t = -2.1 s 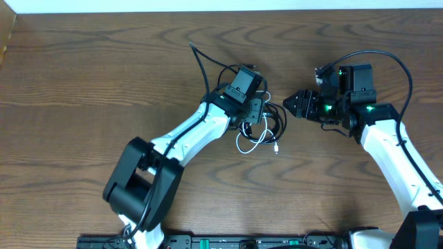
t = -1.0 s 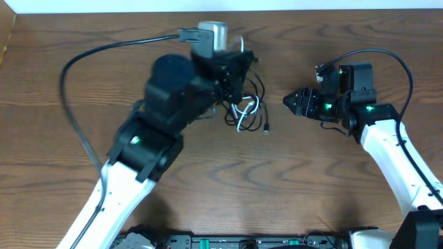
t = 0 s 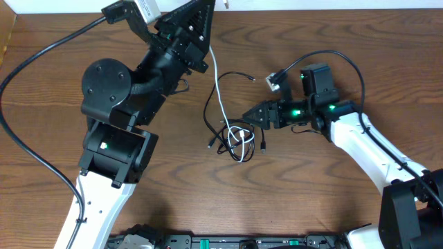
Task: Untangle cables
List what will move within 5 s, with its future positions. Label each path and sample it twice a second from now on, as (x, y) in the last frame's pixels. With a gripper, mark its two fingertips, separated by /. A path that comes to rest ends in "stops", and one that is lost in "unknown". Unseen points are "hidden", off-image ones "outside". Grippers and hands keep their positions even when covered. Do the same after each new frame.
white cable: (228, 100) (228, 106) (233, 128) (234, 130) (228, 117) (207, 104) (179, 115) (187, 119) (200, 124) (217, 129) (241, 133)
long black cable: (239, 140) (240, 141) (243, 142) (243, 142) (242, 141) (231, 142) (205, 147) (208, 146) (230, 137) (251, 128) (269, 122)
thin black cable: (226, 119) (227, 120) (230, 122) (230, 122) (228, 121) (221, 121) (205, 126) (208, 126) (226, 117) (243, 109) (259, 104)
robot's left gripper: outside (206, 13)/(207, 13) (209, 79)/(210, 79) (215, 70)/(216, 70) (213, 65)/(215, 65) (165, 39)/(167, 40) (144, 26)/(146, 26) (152, 20)/(153, 20) (151, 49)/(152, 49) (146, 86)/(147, 85) (194, 95)/(212, 99)
robot's right gripper: (243, 117)/(255, 114) (235, 130)/(247, 124) (248, 123)/(265, 122) (247, 125)/(265, 124) (239, 123)/(255, 121) (228, 117)/(239, 112) (235, 128)/(246, 128) (208, 148)/(220, 149) (230, 151)/(230, 151) (276, 105)/(276, 105) (285, 111)/(285, 111)

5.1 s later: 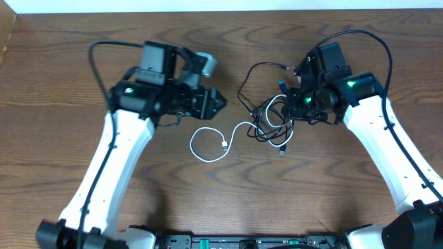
white cable: (244, 133) (244, 133) (244, 133) (245, 133) (245, 133) (243, 133) (241, 133) (243, 134) (241, 131) (239, 129) (244, 123)
long black cable: (271, 121) (272, 121) (273, 120) (272, 120) (269, 118) (265, 116) (261, 113) (253, 105) (247, 103) (243, 103) (241, 110)
thin black cable: (261, 103) (262, 103) (262, 103) (262, 103) (259, 102) (254, 99) (248, 95) (239, 85) (234, 84) (230, 87) (227, 93)
robot's left gripper: (205, 96)/(222, 102) (261, 109)/(270, 120) (275, 118)/(285, 133) (281, 125)/(286, 132) (283, 117)/(290, 127) (288, 116)/(289, 117) (262, 91)/(263, 92) (245, 73)/(246, 73) (234, 60)/(235, 60) (233, 64)/(234, 64) (232, 72)/(233, 72)
robot's right gripper: (284, 111)/(284, 111) (287, 107)/(287, 107) (277, 108)/(277, 108) (277, 106)/(277, 106) (273, 102)/(274, 102) (271, 91)/(275, 94) (278, 92)/(299, 102) (281, 102)/(301, 109) (280, 83)/(297, 91) (269, 89)/(285, 97) (266, 90)/(271, 94)

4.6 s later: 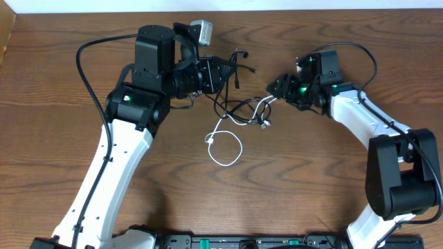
white cable: (239, 130) (245, 121) (284, 103) (360, 97) (407, 92) (426, 63) (435, 46) (433, 50) stops
long black cable: (242, 104) (241, 111) (233, 120) (216, 126) (207, 126) (207, 126) (208, 126) (214, 123) (243, 92) (255, 82) (245, 82)
thin black cable: (230, 88) (226, 94) (218, 101) (205, 105) (197, 107) (197, 107) (197, 107) (201, 103) (227, 68) (239, 48) (236, 48)
robot's left gripper: (233, 66)/(234, 66) (232, 73)/(233, 73) (206, 89)/(207, 89) (184, 90)/(185, 90) (179, 89)/(180, 89) (181, 89)/(182, 89) (184, 83)/(185, 83) (195, 81)/(196, 81) (233, 38)/(234, 38) outside outside
robot's right gripper: (268, 88)/(282, 95) (268, 92)/(268, 92) (339, 51)/(339, 51) (433, 56)/(433, 56) outside outside outside outside (393, 16)/(414, 37) (298, 51)/(318, 52) (258, 78)/(277, 80)

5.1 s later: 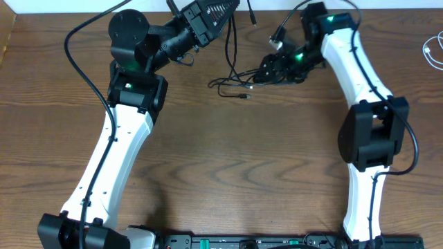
long black cable: (244, 82) (253, 76) (277, 73) (314, 60) (392, 60) (428, 123) (411, 116) (410, 124) (410, 128) stops
thin black cable: (235, 48) (217, 42) (198, 55) (204, 68) (217, 72) stops
robot's left gripper: outside outside (176, 16)/(177, 15) (193, 56)/(203, 52) (212, 75)/(225, 73) (219, 80)/(233, 80) (219, 80)/(233, 80) (217, 80)/(231, 81) (167, 70)/(182, 67) (154, 80)/(169, 75) (149, 86)/(164, 80)
robot's right gripper: (254, 80)/(272, 83) (292, 98)/(310, 101) (324, 100)/(324, 100) (351, 56)/(351, 56) outside outside outside outside (342, 45)/(368, 51) (240, 59)/(259, 62) (224, 80)/(244, 84)

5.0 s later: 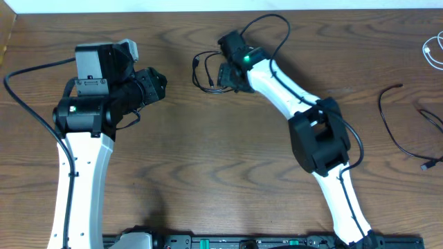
long black cable: (411, 131) (411, 131) (411, 131) (412, 133) (412, 136) (409, 140) (410, 145) stops
thin black cable: (217, 72) (218, 75) (239, 90) (253, 96) (255, 94) (319, 82) (345, 77) stops
robot's left gripper: (149, 86)/(164, 80) (149, 91)/(164, 85) (150, 95)/(165, 89) (150, 95)/(165, 90) (150, 95)/(165, 90) (150, 95)/(165, 89) (149, 91)/(164, 86) stops
robot's right gripper: (224, 80)/(244, 84) (225, 82)/(244, 86) (256, 104)/(273, 103) (275, 96)/(284, 98) (277, 98)/(277, 98) (356, 45)/(356, 45) outside (392, 49)/(411, 54) (343, 68)/(367, 64) (324, 86)/(344, 81) (318, 85)/(336, 78)

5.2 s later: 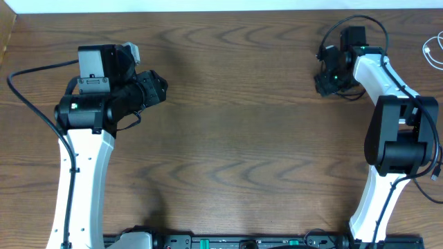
thin black cable: (345, 77) (345, 87) (351, 100) (338, 101) (383, 91) hidden hidden hidden hidden hidden hidden
robot's left gripper: (150, 90)/(165, 84) (150, 90)/(165, 85) (150, 91)/(165, 85) (150, 91)/(165, 86) (150, 88)/(165, 83) (150, 88)/(165, 82) (149, 88)/(165, 82) (142, 93)/(173, 81) stops
robot's right gripper: (319, 90)/(336, 83) (323, 104)/(336, 101) (330, 99)/(330, 99) (361, 58)/(361, 58) outside outside outside (388, 51)/(434, 63) (379, 88)/(428, 99) (361, 116)/(408, 117) (348, 111)/(395, 106)

